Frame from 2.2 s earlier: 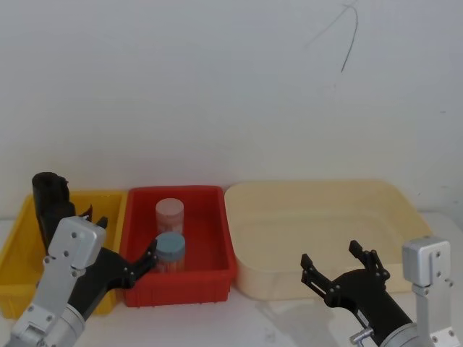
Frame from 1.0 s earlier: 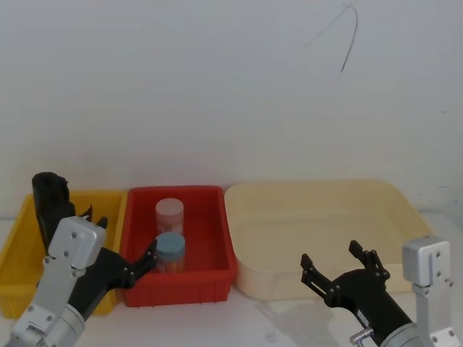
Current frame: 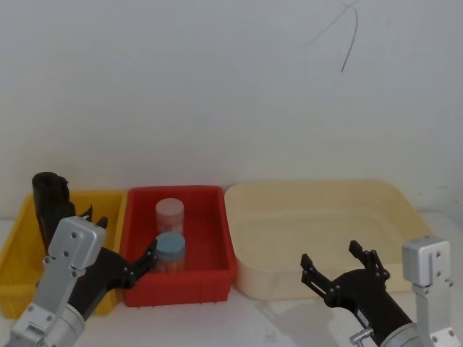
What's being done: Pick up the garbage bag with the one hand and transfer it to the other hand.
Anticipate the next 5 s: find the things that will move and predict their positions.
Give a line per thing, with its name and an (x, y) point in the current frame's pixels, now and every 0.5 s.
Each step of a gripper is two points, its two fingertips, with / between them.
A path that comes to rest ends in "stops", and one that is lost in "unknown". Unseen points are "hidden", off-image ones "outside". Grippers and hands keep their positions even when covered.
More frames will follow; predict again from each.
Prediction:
robot's left gripper: (110, 218)/(157, 242) (110, 218)/(157, 242) (110, 218)/(157, 242) (110, 218)/(157, 242) (110, 218)/(157, 242) (111, 218)/(157, 242) (110, 218)/(157, 242) (111, 218)/(157, 241) (120, 200)/(167, 225) (117, 192)/(168, 218) (70, 201)/(126, 225)
robot's right gripper: (304, 255)/(350, 241) (304, 255)/(350, 241) (304, 255)/(350, 241) (304, 255)/(350, 241) (304, 255)/(350, 241) (304, 255)/(350, 241) (304, 255)/(350, 241) (304, 255)/(350, 241) (290, 250)/(334, 234) (260, 240)/(301, 223) (223, 224)/(264, 207)

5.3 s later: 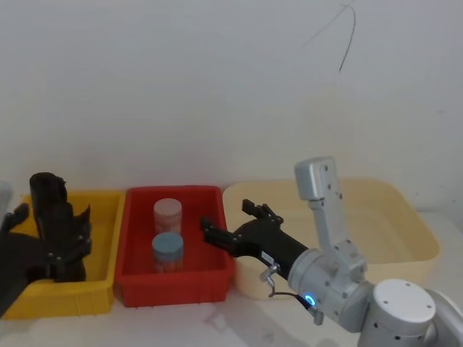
robot's left gripper: (34, 205)/(93, 226) (3, 206)/(63, 222) outside/(55, 220) (13, 211)/(64, 220) (38, 205)/(85, 215) (46, 203)/(92, 213) (51, 202)/(96, 212) stops
robot's right gripper: (204, 218)/(244, 201) (185, 220)/(226, 202) (177, 225)/(217, 206) (177, 223)/(218, 205) (180, 220)/(221, 204) (183, 220)/(223, 204) (176, 226)/(216, 209) (152, 235)/(191, 216) (149, 234)/(187, 214) (148, 240)/(185, 219) (148, 245)/(184, 223)

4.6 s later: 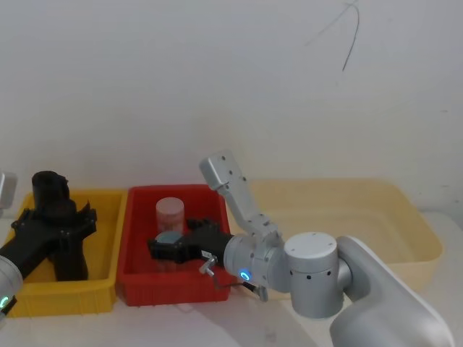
robot's left gripper: (53, 202)/(97, 212) (53, 202)/(97, 212) (53, 202)/(97, 212) (53, 202)/(97, 212) (53, 202)/(97, 212) (59, 203)/(91, 210) (63, 204)/(87, 209) stops
robot's right gripper: (148, 241)/(185, 220) (148, 246)/(184, 224) (149, 250)/(185, 228) (150, 253)/(185, 231) (155, 250)/(179, 236) stops

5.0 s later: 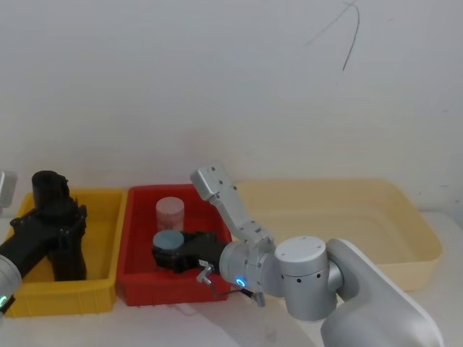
black garbage bag roll: (64, 242) (55, 207) (63, 157) (93, 115) (135, 102) (168, 110) (188, 121) (210, 112) (225, 113) (233, 116) (238, 119)
toothpick jar with blue lid: (169, 252) (163, 218) (186, 170) (226, 136) (264, 125) (290, 130) (312, 151) (321, 165) (319, 183) (313, 203) (308, 215)
robot's left gripper: (63, 201)/(86, 207) (53, 167)/(78, 175) (55, 103)/(82, 115) (94, 65)/(119, 78) (141, 51)/(164, 64) (177, 70)/(196, 82) (194, 77)/(212, 89) (216, 64)/(233, 75) (240, 72)/(256, 82) (246, 75)/(262, 84) (248, 75)/(264, 85)
robot's right gripper: (154, 248)/(177, 234) (146, 213)/(170, 199) (167, 156)/(193, 143) (213, 122)/(240, 111) (251, 114)/(278, 104) (278, 117)/(306, 109) (298, 140)/(327, 133) (312, 154)/(340, 147) (309, 166)/(336, 159) (300, 171)/(341, 160) (289, 170)/(331, 157)

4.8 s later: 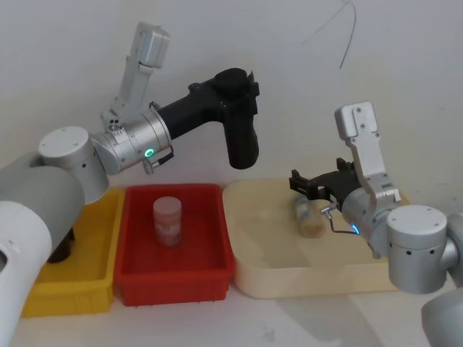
black garbage bag roll: (238, 119) (239, 119) (239, 119) (239, 119) (239, 119) (240, 120) (240, 120) (240, 120) (239, 120) (244, 118) (273, 117)
robot's left gripper: (248, 75)/(264, 85) (248, 76)/(264, 85) (248, 76)/(264, 86) (249, 76)/(265, 85) (249, 76)/(264, 85) (249, 76)/(265, 86) (249, 76)/(265, 86) (248, 76)/(264, 85) (248, 76)/(265, 86) (242, 72)/(271, 90) (241, 72)/(272, 90)
robot's right gripper: (296, 171)/(338, 159) (274, 168)/(315, 153) (240, 159)/(278, 142) (220, 147)/(258, 130) (217, 141)/(257, 126) (212, 133)/(252, 118) (214, 127)/(247, 115) (219, 124)/(242, 116) (218, 124)/(242, 116) (222, 123)/(245, 115) (254, 119)/(277, 113)

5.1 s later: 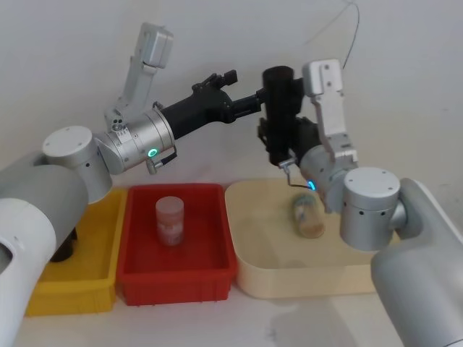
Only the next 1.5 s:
black garbage bag roll: (281, 116) (330, 134) (370, 210) (355, 232)
toothpick jar with blue lid: (308, 215) (308, 215) (307, 217) (297, 215)
robot's right gripper: (263, 119)/(287, 114) (314, 136)/(338, 133) (330, 152)/(372, 147) (337, 157)/(381, 152)

